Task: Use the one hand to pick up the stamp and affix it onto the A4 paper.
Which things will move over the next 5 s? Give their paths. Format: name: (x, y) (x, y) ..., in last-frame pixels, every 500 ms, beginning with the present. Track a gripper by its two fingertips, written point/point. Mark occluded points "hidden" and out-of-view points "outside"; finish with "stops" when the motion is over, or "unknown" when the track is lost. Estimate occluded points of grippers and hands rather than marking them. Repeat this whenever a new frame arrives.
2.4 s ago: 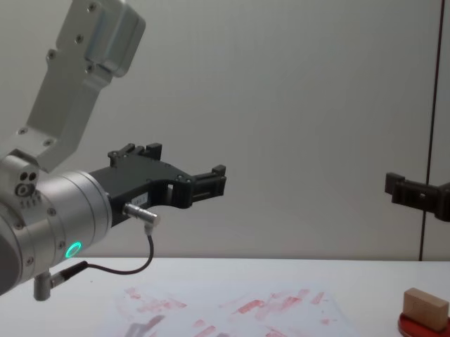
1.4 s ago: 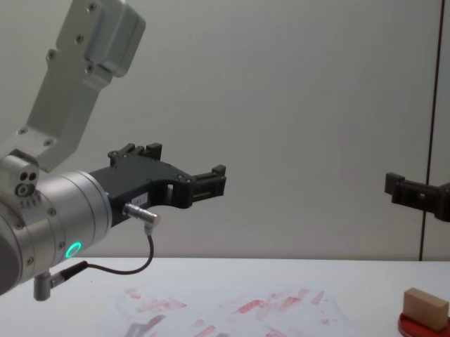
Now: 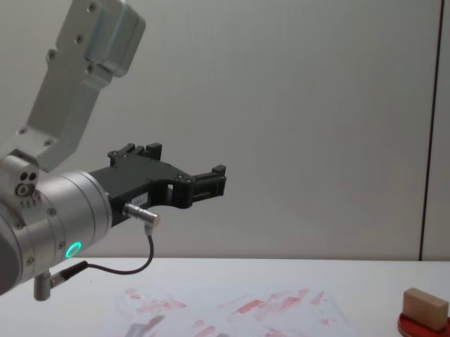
wooden block stamp: (425, 310) (425, 310) (425, 310) (425, 310) (425, 310) (425, 310) (425, 310) (424, 308) (418, 298) (411, 289) (397, 277)
right gripper: outside outside (425, 308)/(449, 282) (397, 318)/(439, 291) (379, 325)/(430, 297) (378, 326)/(429, 298) (386, 325)/(435, 298) (390, 321)/(434, 297) (391, 307)/(426, 289) (391, 294)/(417, 280) (382, 279)/(401, 269)

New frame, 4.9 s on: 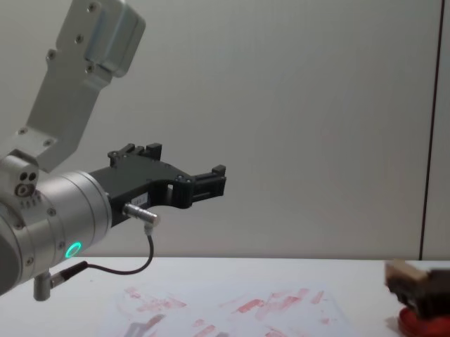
wooden block stamp: (406, 282) (359, 257) (328, 267) (324, 315) (333, 314) (354, 273) (375, 232) (419, 248) (442, 276) (442, 302) (439, 307)
right gripper: (392, 283)/(411, 274) (345, 261)/(364, 252) (315, 274)/(335, 264) (313, 322)/(333, 312) (321, 320)/(341, 311) (341, 278)/(361, 269) (360, 236)/(380, 228) (404, 252)/(423, 244) (427, 282)/(447, 273) (425, 297)/(446, 288) (415, 306)/(449, 289)

